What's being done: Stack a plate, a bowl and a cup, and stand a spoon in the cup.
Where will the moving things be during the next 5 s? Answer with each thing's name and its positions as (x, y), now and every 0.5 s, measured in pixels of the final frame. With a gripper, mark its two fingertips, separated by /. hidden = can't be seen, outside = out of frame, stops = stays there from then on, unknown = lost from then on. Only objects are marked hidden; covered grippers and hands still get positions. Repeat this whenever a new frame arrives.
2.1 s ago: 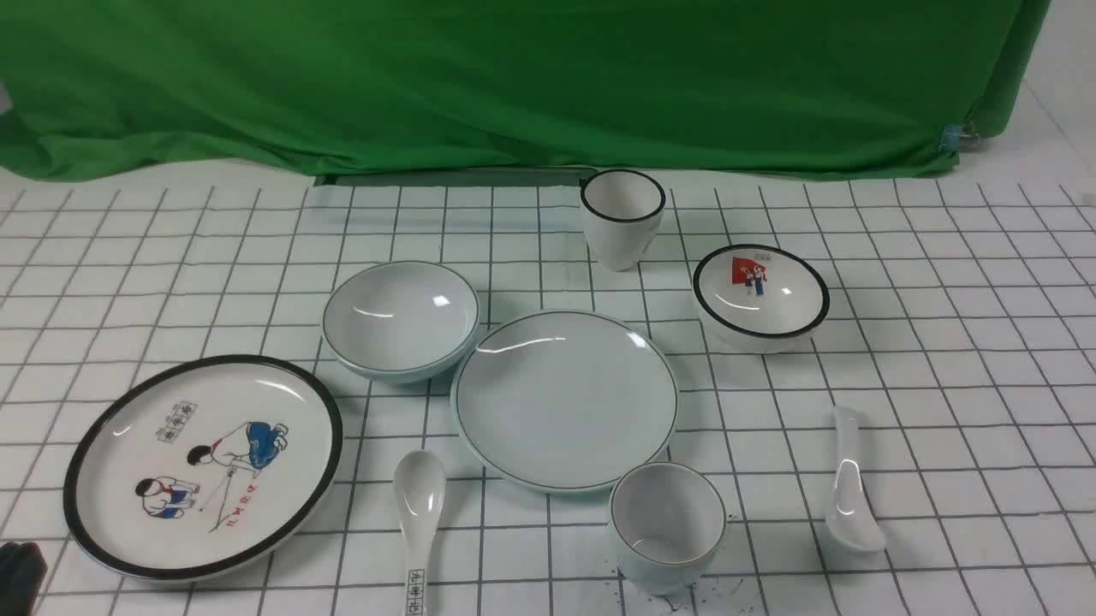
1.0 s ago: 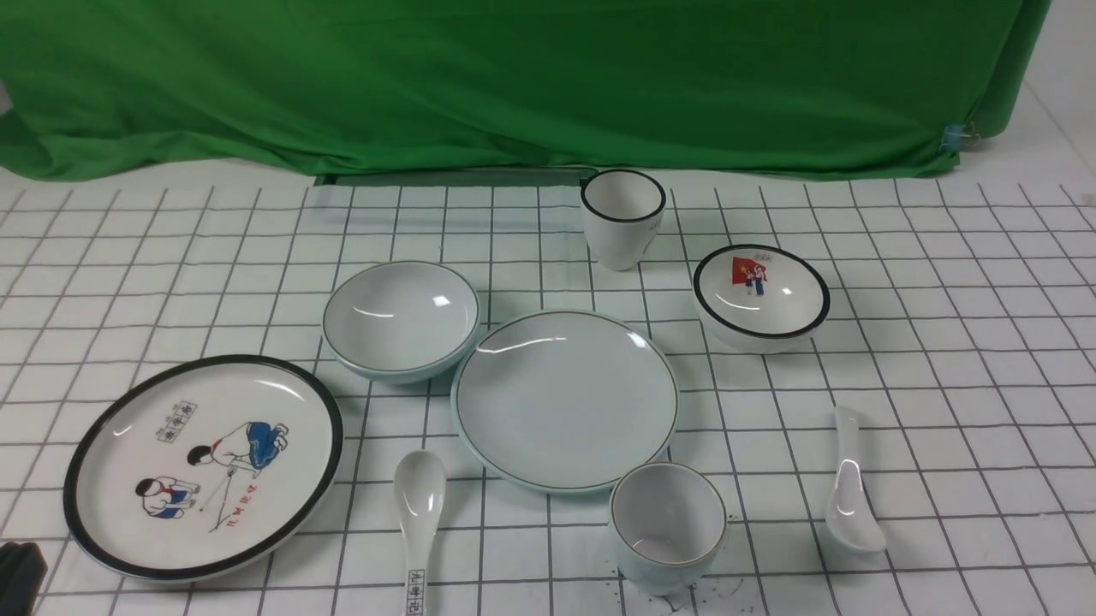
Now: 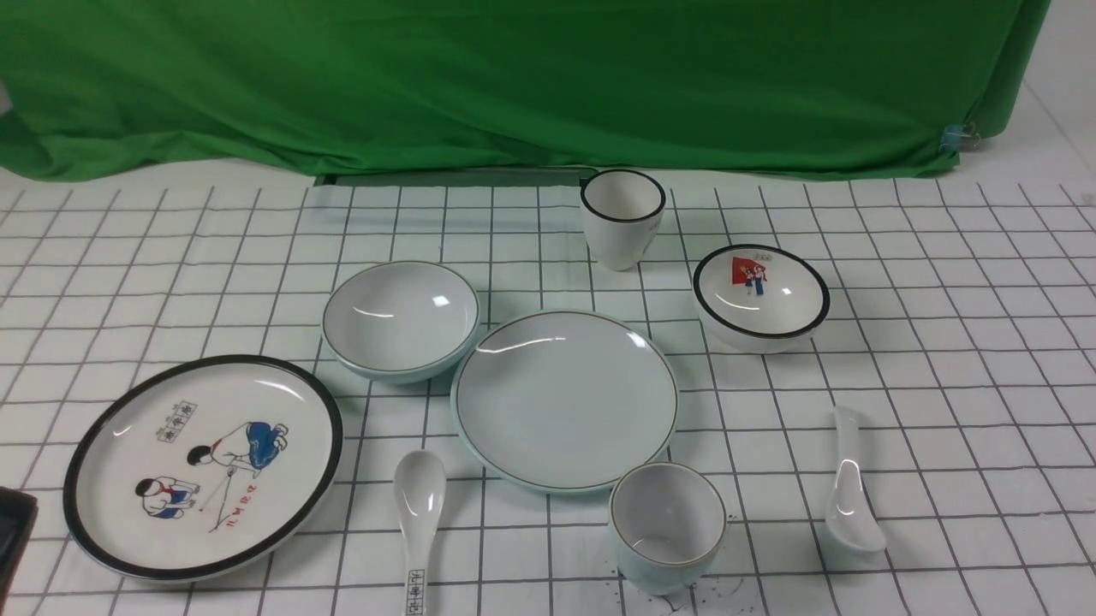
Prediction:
pale blue bowl: (401, 322) (401, 322) (401, 322) (401, 322) (401, 322) (406, 301) (457, 278) (575, 333) (593, 363) (581, 376) (581, 376)
robot's left gripper: (8, 504)/(8, 503) outside outside (209, 347)/(248, 357) (314, 265)/(374, 280) (351, 303)/(361, 305) (405, 179)/(409, 180) (553, 296)/(556, 296) (540, 344)/(544, 345) (512, 359)/(536, 367) (518, 215)/(587, 245)
robot's right gripper: outside outside (1094, 438)/outside (960, 471)/(961, 470) (914, 419)/(916, 418) (910, 411)/(912, 410) (943, 359)/(945, 357) (992, 312)/(994, 310) (996, 306)/(999, 303) (995, 304)/(998, 301) (1050, 311)/(1054, 307)

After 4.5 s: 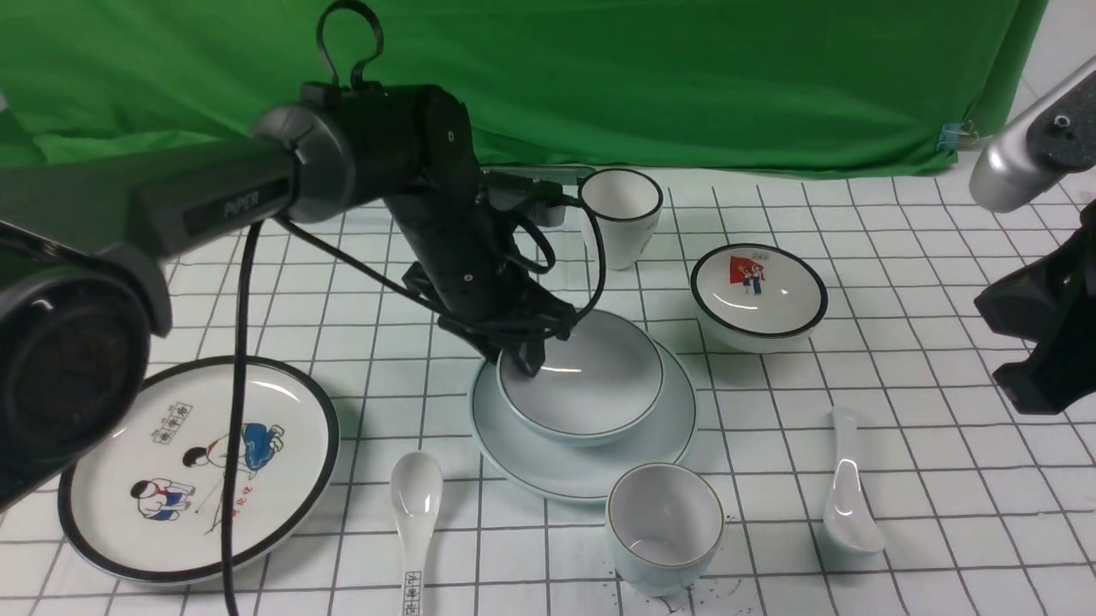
pale blue cup: (666, 527) (666, 527) (666, 527) (665, 524) (609, 395) (573, 336) (582, 351) stops
plain white spoon: (851, 486) (851, 486) (851, 486) (851, 486) (851, 486) (851, 486) (851, 486) (851, 486) (851, 486) (863, 451) (882, 392)
robot's left gripper: (509, 357)/(537, 367) (533, 227)/(602, 259) (602, 419)/(662, 474) (610, 486)/(642, 515) (609, 335)/(613, 338) (541, 321)/(544, 323) (550, 333)/(555, 336) (509, 128)/(574, 159) (331, 191)/(331, 191) (321, 292)/(321, 292) (326, 277)/(327, 277)
robot's right gripper: (995, 304)/(998, 301) (1065, 309)/(1069, 305) outside outside outside (1051, 333)/(1058, 328) (979, 372)/(986, 367) (982, 370)/(991, 367) (837, 424)/(901, 409) (824, 451)/(862, 444) (817, 328)/(838, 321)

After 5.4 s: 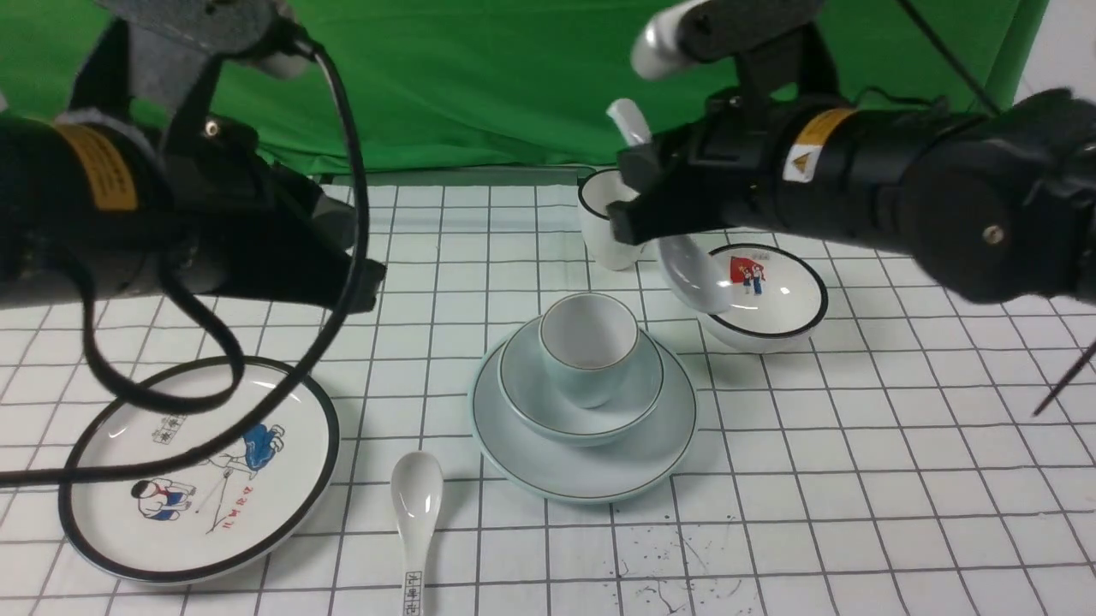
plain white spoon: (666, 214) (553, 241) (555, 296) (560, 308) stops
robot's left gripper: (336, 215)/(336, 216) (269, 273)/(269, 273) (270, 261)/(270, 261) (271, 261)/(271, 261) (150, 409)/(150, 409) (20, 458)/(21, 459) stops
robot's right gripper: (618, 159)/(639, 147) (512, 198)/(531, 186) (506, 255)/(524, 242) (503, 269)/(536, 244) (620, 67)/(622, 65) (1010, 57)/(1013, 54) (1094, 85)/outside (1075, 243)/(1077, 241) outside outside outside

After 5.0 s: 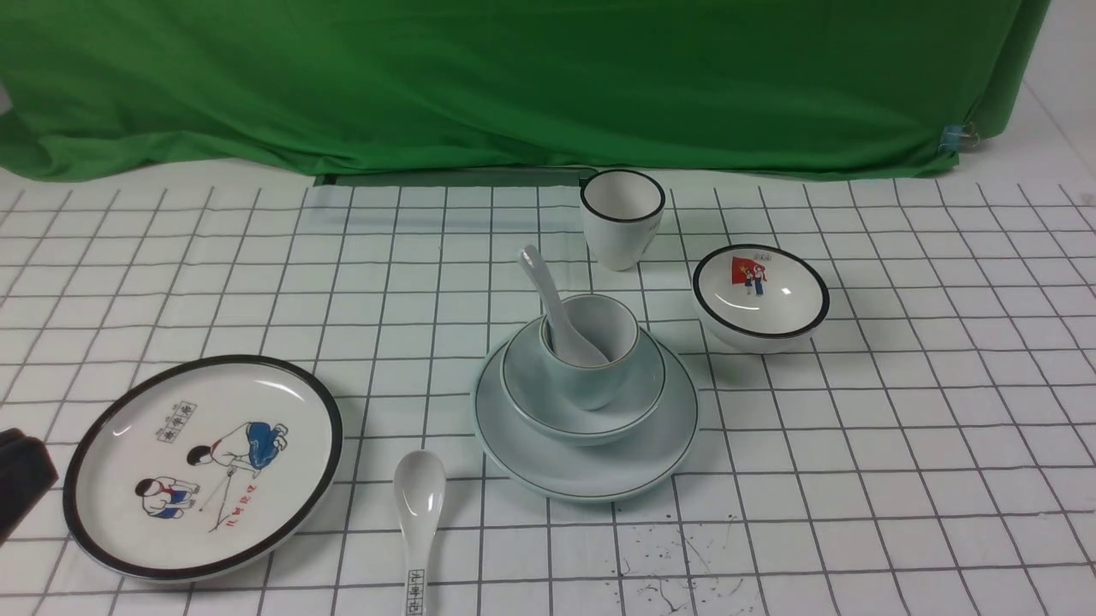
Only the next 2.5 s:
robot's left gripper: (20, 458)/(21, 459) (20, 458)/(21, 459) outside (11, 556)/(12, 557) stops

